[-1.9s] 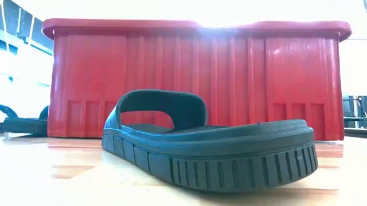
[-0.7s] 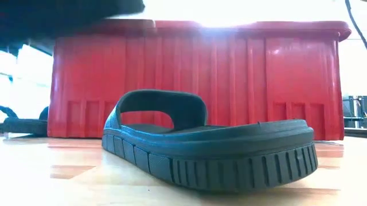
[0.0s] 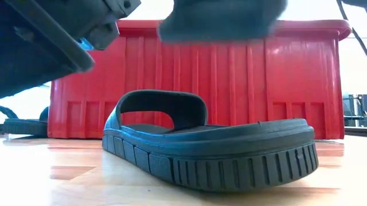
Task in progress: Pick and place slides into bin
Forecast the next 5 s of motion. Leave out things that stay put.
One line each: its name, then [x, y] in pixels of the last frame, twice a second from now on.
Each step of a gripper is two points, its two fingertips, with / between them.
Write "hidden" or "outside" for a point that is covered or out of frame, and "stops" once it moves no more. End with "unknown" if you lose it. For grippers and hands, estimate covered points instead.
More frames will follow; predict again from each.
black slide sandal: [208, 143] [208, 143] [208, 143] [208, 143] [220, 150] [221, 150] [222, 150] [222, 150] [222, 150] [213, 147] [190, 139]
black slide sandal: hidden hidden [3, 17] [106, 1] [264, 60] [283, 60] [302, 60] [321, 60] [321, 60] [315, 63] [314, 92]

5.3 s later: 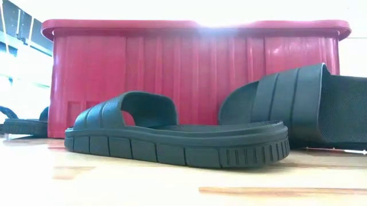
black slide sandal: [313, 109] [313, 109] [313, 109] [313, 109] [313, 109] [311, 108] [304, 98] hidden hidden [258, 5] hidden
right gripper: outside outside outside outside [315, 78]/[338, 82] [280, 102]/[299, 102] [267, 93]/[279, 93] outside outside outside [201, 38]/[208, 40]

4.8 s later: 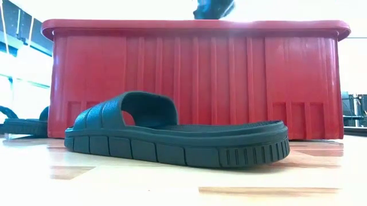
right gripper: [202, 30]/[209, 31] [199, 51]/[207, 53] [188, 75]/[197, 76] [181, 76]/[194, 77] [175, 76]/[192, 78] [167, 72]/[187, 73] [158, 44]/[175, 46] [149, 15]/[163, 19] outside outside outside

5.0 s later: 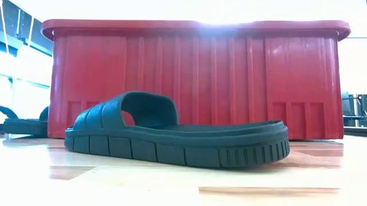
black slide sandal: [175, 134] [175, 134] [175, 134] [161, 135] [88, 137] stops
left gripper: outside outside [149, 62]/[165, 53] [136, 98]/[151, 93] [84, 108]/[89, 100] [100, 71]/[109, 67] [109, 73]/[117, 70] [117, 84]/[123, 82] [113, 91]/[120, 89] [93, 92]/[109, 91] [127, 91]/[139, 87]

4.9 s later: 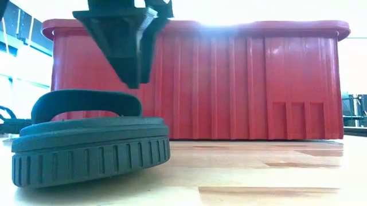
black slide sandal: [90, 138] [88, 133] [94, 113] [113, 73] [132, 33] [143, 9] hidden [177, 13] hidden hidden hidden
left gripper: [132, 88]/[144, 83] [103, 105]/[117, 101] [86, 114]/[100, 112] outside outside outside outside [163, 38]/[172, 38] [162, 65]/[173, 65] [159, 73]/[176, 73] [163, 52]/[178, 52]

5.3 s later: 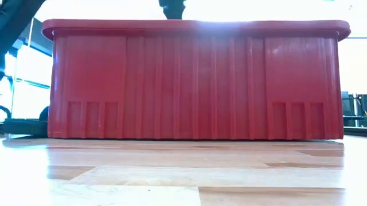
black slide sandal: [34, 124] [34, 124] [34, 124] [34, 124] [34, 124] [34, 124] [34, 124] [31, 122] [25, 110] [19, 89] [11, 74]
red plastic bin: [196, 80] [196, 80] [196, 80] [196, 80] [196, 80] [196, 80] [196, 80] [197, 80] [203, 76] [207, 70] [205, 70]
left gripper: [171, 31]/[179, 31] [165, 3]/[167, 2] outside outside outside [1, 116]/[16, 108] [2, 131]/[16, 124] [5, 131]/[19, 123] [3, 102]/[14, 98] [3, 77]/[14, 74] outside

